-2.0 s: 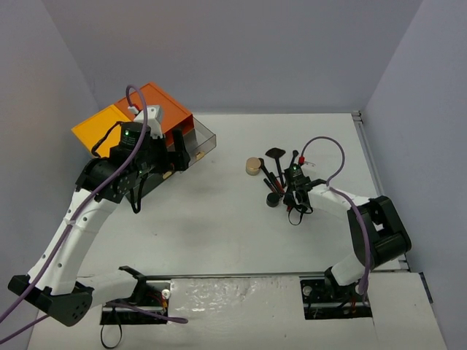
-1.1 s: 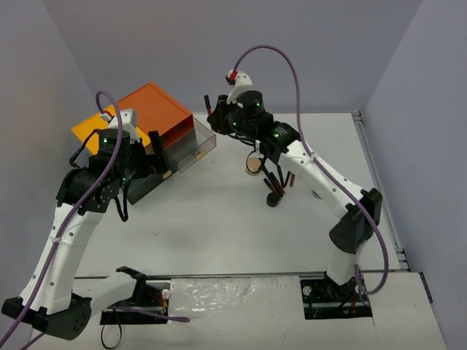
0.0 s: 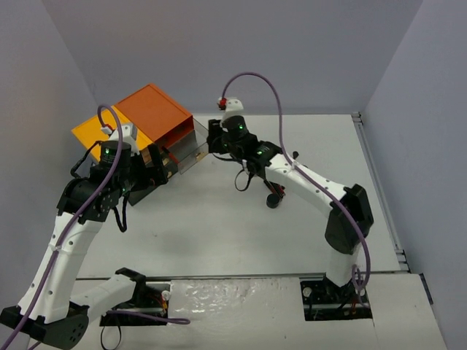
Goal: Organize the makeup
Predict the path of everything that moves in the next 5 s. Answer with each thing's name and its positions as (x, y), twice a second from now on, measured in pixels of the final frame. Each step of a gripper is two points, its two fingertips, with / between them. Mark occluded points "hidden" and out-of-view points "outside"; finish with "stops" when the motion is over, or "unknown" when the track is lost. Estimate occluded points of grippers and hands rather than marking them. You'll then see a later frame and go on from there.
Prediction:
red lip gloss with black cap: hidden hidden hidden hidden (239, 114) (211, 119) (178, 141) (172, 156) stops
robot's left gripper: (137, 177)/(166, 172) (137, 176)/(166, 171) (134, 177)/(164, 172) (131, 177)/(161, 172) (132, 175)/(162, 170) (128, 176)/(158, 171) (124, 180)/(155, 175) (131, 177)/(161, 173) stops
robot's right gripper: (209, 138)/(219, 136) (286, 175)/(296, 178) (289, 187)/(298, 190) (294, 179)/(295, 179) (276, 152)/(278, 152) (200, 115)/(201, 114) (178, 136)/(190, 130) (262, 143)/(274, 140) (283, 185)/(289, 185) (280, 185)/(283, 184) (273, 185)/(277, 185)

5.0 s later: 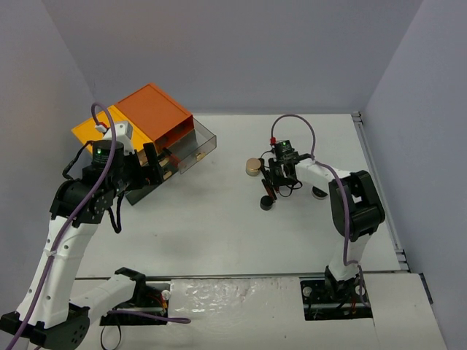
red lip gloss with black cap: (275, 182) (276, 184) (276, 187) (277, 189) hidden (236, 138) (183, 132) (178, 151) stops
red lip gloss with black cap: (269, 190) (264, 192) (263, 192) (246, 200) (246, 199) (246, 198) (248, 195) (249, 193) (250, 191) (250, 191) (242, 176)
small round black jar: (266, 203) (263, 204) (262, 204) (248, 209) stops
black fan brush: (278, 166) hidden hidden hidden (285, 171) stops
robot's left gripper: (132, 175)/(162, 171) (133, 178)/(163, 173) (134, 178)/(163, 173) (134, 178)/(163, 173) (134, 178)/(164, 173) (127, 170)/(157, 165) (117, 176)/(149, 171) (119, 177)/(151, 172) (123, 175)/(154, 171) (123, 176)/(154, 171) (126, 173)/(157, 169)
robot's right gripper: (274, 185)/(277, 184) (274, 188)/(279, 188) (274, 193)/(278, 193) (276, 197)/(282, 197) (275, 203)/(276, 203) (237, 128)/(239, 127) (184, 145)/(187, 143) (205, 142)/(220, 134) (245, 180)/(257, 173) (248, 195)/(257, 189) (250, 192)/(251, 191)

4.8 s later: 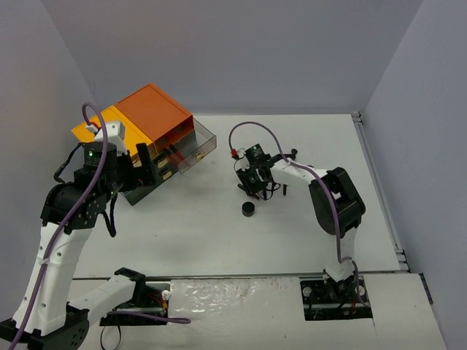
red lip gloss with black cap: (249, 192) (232, 151) (208, 127) (185, 128) hidden hidden hidden hidden hidden hidden hidden
small clear drawer: (191, 144) (191, 144) (191, 144) (191, 144) (191, 144) (191, 144) (189, 142) (174, 131) (169, 128) stops
robot's left gripper: (123, 175)/(154, 170) (128, 171)/(159, 168) (129, 172)/(159, 168) (128, 176)/(159, 173) (150, 171)/(178, 171) (193, 161)/(220, 166) (194, 155)/(220, 160) (170, 144)/(196, 147) (167, 142)/(194, 143) (157, 179)/(180, 171) (157, 174)/(175, 162)
robot's right gripper: (248, 193)/(252, 191) (252, 180)/(253, 179) (203, 118)/(205, 117) (179, 134)/(187, 130) (199, 134)/(223, 125) (274, 149)/(302, 147) (284, 167)/(312, 166) (284, 167)/(312, 167) (285, 168)/(313, 168) (278, 171)/(306, 168) (279, 178)/(305, 172)

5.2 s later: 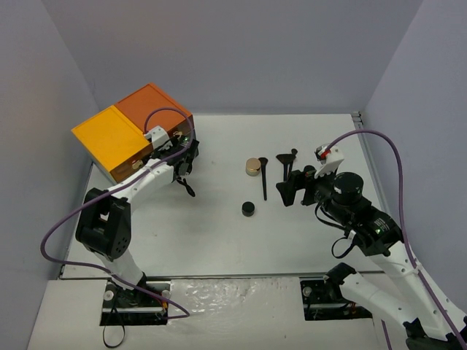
wide clear drawer: (158, 168) (158, 168) (158, 168) (159, 169) (170, 175) (174, 179) stops
robot's left gripper: (157, 171)/(173, 160) (156, 164)/(171, 153) (159, 165)/(166, 160) (166, 171)/(173, 167) (180, 189)/(187, 185) (184, 195)/(206, 183) (228, 164)/(255, 160) (251, 178)/(272, 181) (259, 187)/(266, 188) (262, 187)/(263, 187) (265, 179)/(270, 180)
robot's right gripper: (278, 185)/(303, 177) (276, 188)/(301, 179) (277, 191)/(301, 182) (277, 192)/(302, 182) (278, 192)/(303, 182) (278, 192)/(303, 182) (286, 184)/(313, 179) (309, 176)/(337, 173) stops

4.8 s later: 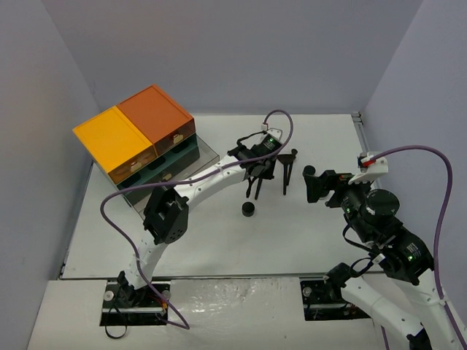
large black powder brush: (261, 178) (261, 178) (261, 174) (255, 145) (205, 143) (177, 179) stops
black fan brush: (285, 171) (285, 171) (285, 171) (285, 171) (285, 171) (285, 171) hidden hidden (274, 170) (232, 152) (195, 154)
robot's left gripper: (267, 173)/(270, 174) (261, 189)/(266, 191) (260, 190)/(261, 190) (263, 169)/(264, 170) (189, 158)/(190, 158) (154, 171)/(169, 175) (156, 161)/(177, 164) (158, 169)/(179, 171) (157, 170)/(178, 171) (146, 161)/(169, 161) (128, 155)/(153, 153)
robot's right gripper: (306, 176)/(334, 174) (307, 178)/(336, 176) (308, 178)/(336, 176) (309, 177)/(337, 176) (291, 173)/(320, 174) (279, 175)/(305, 178) (277, 180)/(296, 184) (273, 185)/(283, 187) (276, 181)/(277, 182) (243, 166)/(244, 166) (189, 162)/(190, 162)

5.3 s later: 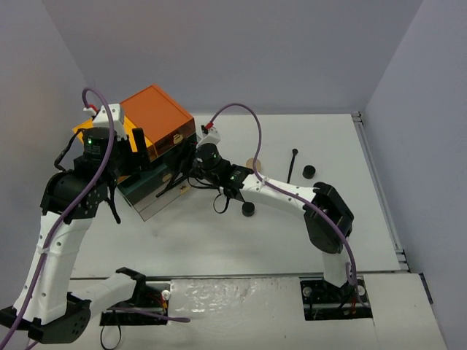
slim black makeup brush: (291, 167) (291, 167) (291, 167) (290, 167) (283, 166) (212, 150) (176, 169) (154, 185) hidden hidden hidden
wide clear drawer: (174, 179) (174, 179) (174, 179) (174, 179) (174, 179) (174, 179) (174, 179) (174, 179) (174, 179) (171, 177) (158, 168)
robot's left gripper: (119, 157)/(145, 154) (125, 158)/(151, 156) (137, 161)/(161, 160) (139, 162)/(163, 161) (141, 164)/(164, 162) (138, 163)/(162, 162) (134, 165)/(158, 164) (158, 166)/(181, 166) (203, 190)/(223, 191) (190, 184)/(210, 185) (172, 168)/(191, 169)
robot's right gripper: (165, 160)/(177, 163) (203, 151)/(219, 151) (281, 156)/(295, 161) (288, 165)/(294, 168) (282, 164)/(283, 164) (208, 149)/(209, 150) (167, 153)/(179, 156) (210, 138)/(228, 140) (287, 142)/(312, 150) (291, 149)/(315, 157) (290, 151)/(315, 158)

